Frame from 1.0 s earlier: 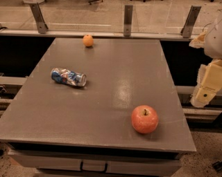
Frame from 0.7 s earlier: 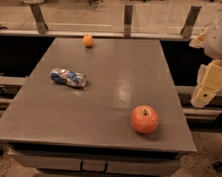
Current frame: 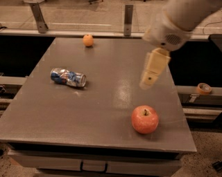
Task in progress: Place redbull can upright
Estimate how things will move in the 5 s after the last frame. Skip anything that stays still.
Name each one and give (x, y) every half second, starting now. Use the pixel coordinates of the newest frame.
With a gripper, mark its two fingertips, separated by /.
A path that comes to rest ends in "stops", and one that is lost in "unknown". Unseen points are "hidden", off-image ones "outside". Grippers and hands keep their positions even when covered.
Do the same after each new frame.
dented blue and silver Red Bull can: (69, 77) (69, 77) (69, 77) (69, 77) (69, 77) (69, 77) (69, 77) (70, 74) (73, 64) (78, 44) (82, 40)
robot gripper with cream fingers: (144, 87)/(144, 37) (118, 83)/(120, 37) (93, 80)/(96, 36) (71, 79)/(76, 38) (56, 83)/(65, 44) (47, 85)/(57, 52) (52, 84)/(60, 61) (56, 80)/(62, 64) (57, 68)/(63, 55) (59, 44)/(67, 33) (62, 40)/(70, 30)

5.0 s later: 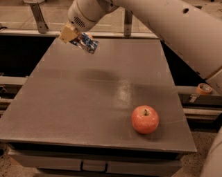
dented blue and silver Red Bull can: (82, 40) (95, 38) (109, 36) (116, 37) (111, 47) (110, 49) (107, 50) (110, 53) (112, 55) (116, 58) (120, 60)
robot gripper with cream fingers: (62, 40)/(70, 30) (78, 37)/(85, 26) (93, 33)/(99, 22) (103, 33)/(108, 22) (100, 40)/(106, 30) (100, 45)/(106, 33) (98, 45)/(105, 34) (100, 47)/(107, 36) (103, 49)/(109, 38) (106, 57)/(116, 39) (110, 66)/(123, 40)

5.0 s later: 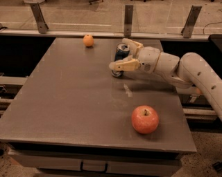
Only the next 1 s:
robot gripper with cream fingers: (110, 66)/(123, 40) (116, 61)/(136, 28) (126, 44)/(147, 3)

